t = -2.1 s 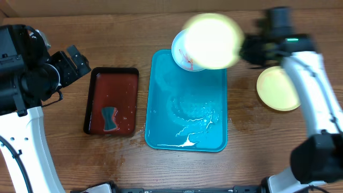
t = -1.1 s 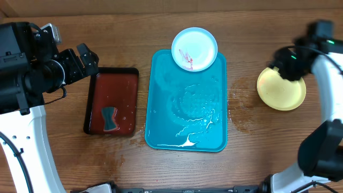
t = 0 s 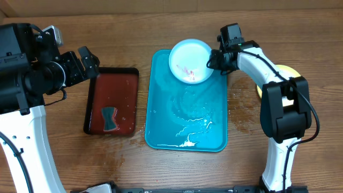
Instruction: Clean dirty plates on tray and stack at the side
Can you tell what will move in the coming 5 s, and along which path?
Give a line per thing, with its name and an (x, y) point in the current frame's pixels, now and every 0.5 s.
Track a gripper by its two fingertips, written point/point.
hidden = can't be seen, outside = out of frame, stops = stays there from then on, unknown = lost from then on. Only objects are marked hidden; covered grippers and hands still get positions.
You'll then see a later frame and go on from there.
light blue plate: (192, 61) (185, 76) (180, 86) (181, 87) (183, 88) stops
green and red sponge: (110, 119) (110, 119) (110, 119) (110, 119) (110, 119) (110, 119) (110, 115) (113, 102) (117, 98) stops
robot's left gripper: (68, 74)/(97, 60) (68, 75)/(97, 61) (71, 81)/(100, 67) (78, 83)/(104, 71) (85, 94)/(106, 84) (106, 113)/(119, 108) (111, 113)/(111, 113) (110, 99)/(110, 99) (106, 97)/(117, 94) (115, 101)/(117, 101) (115, 95)/(115, 95)
robot's right gripper: (215, 65)/(215, 65) (210, 98)/(210, 98) (204, 77)/(218, 78) (204, 84)/(205, 84) (208, 95)/(208, 95) stops

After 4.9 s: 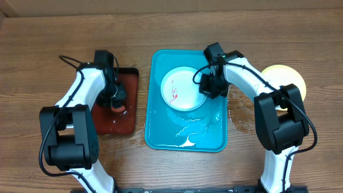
light blue plate: (184, 88) (184, 89) (183, 89) (181, 88) (181, 88) (180, 89) (180, 89) (181, 90) (181, 90) (182, 92) (177, 90)
green and red sponge: (118, 101) (126, 86) (175, 75) (170, 87) (175, 87) (174, 91) (172, 88) (176, 90) (155, 96) (133, 104) (116, 109)
robot's left gripper: (116, 101)/(117, 101) (120, 75)/(120, 75) (178, 78)/(178, 78) (168, 89)/(168, 89) (183, 87)/(183, 87) (169, 93)/(169, 93) (167, 84)/(167, 84) (186, 97)/(186, 97) (153, 86)/(153, 86) (120, 88)/(121, 88) (95, 107)/(114, 98)

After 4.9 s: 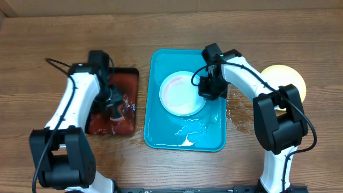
light blue plate: (183, 93) (154, 77) (108, 80) (108, 77) (109, 75) (116, 73) (164, 68) (277, 63) (280, 83) (282, 87) (282, 87)
robot's left gripper: (101, 111)/(117, 104) (66, 76)/(91, 59) (62, 71)/(89, 53) stops
robot's right gripper: (206, 99)/(206, 99) (177, 71)/(177, 71) (137, 72)/(137, 72) (136, 73)/(136, 73) (137, 72)/(137, 72) (138, 71)/(138, 71) (193, 58)/(193, 58) (297, 83)/(297, 83) (291, 91)/(299, 102) (223, 85)/(248, 85) (216, 88)/(242, 79)

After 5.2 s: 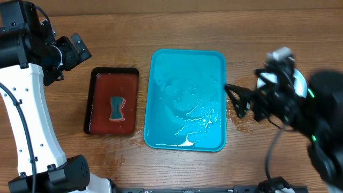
robot's left gripper: (62, 72)/(89, 53) (62, 72)/(88, 53) (62, 72)/(88, 53) (62, 72)/(88, 53) (62, 72)/(88, 53) (53, 55)/(87, 40) (73, 108)/(103, 99) (87, 116)/(114, 110) (91, 117)/(116, 111) stops
robot's right gripper: (230, 86)/(259, 72) (253, 112)/(283, 108) (247, 112)/(274, 108) stops

